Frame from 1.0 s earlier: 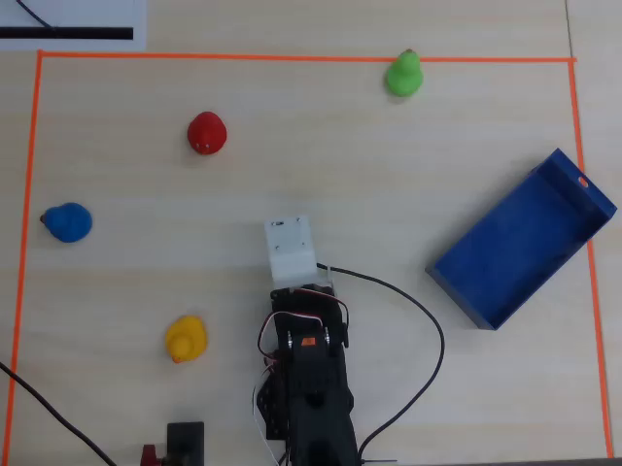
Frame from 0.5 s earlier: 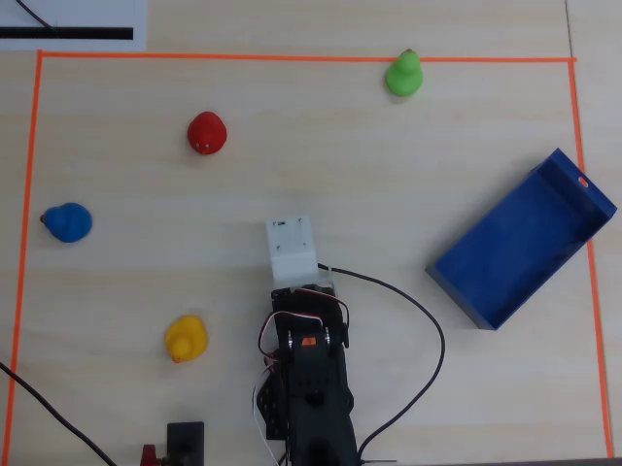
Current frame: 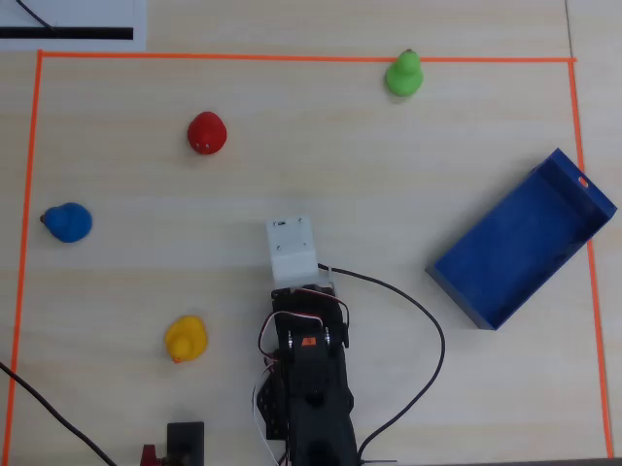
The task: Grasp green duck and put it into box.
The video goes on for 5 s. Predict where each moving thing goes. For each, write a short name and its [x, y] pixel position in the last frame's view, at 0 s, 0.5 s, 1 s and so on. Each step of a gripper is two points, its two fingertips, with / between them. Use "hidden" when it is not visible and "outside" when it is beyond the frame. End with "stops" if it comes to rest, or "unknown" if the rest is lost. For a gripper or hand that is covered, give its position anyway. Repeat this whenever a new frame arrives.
gripper: [301, 290]/[293, 291] [301, 290]/[293, 291] [301, 290]/[293, 291] [306, 261]/[306, 261] [363, 50]/[348, 43] outside [433, 51]/[385, 27] [422, 75]/[376, 59] [422, 76]/[385, 65] [422, 77]/[414, 75] [504, 96]/[497, 91]

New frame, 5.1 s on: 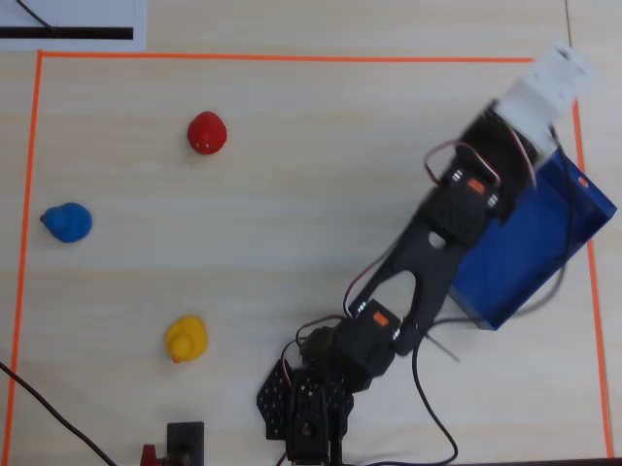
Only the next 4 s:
green duck: hidden [549, 246] [534, 239] [526, 229] hidden [522, 229] stops
gripper: [530, 131]/[524, 125] [553, 249]/[549, 243] [540, 246]/[536, 241] [530, 235]/[515, 217] [567, 171]/[556, 141] [319, 174]/[289, 172] [302, 287]/[278, 289] stops

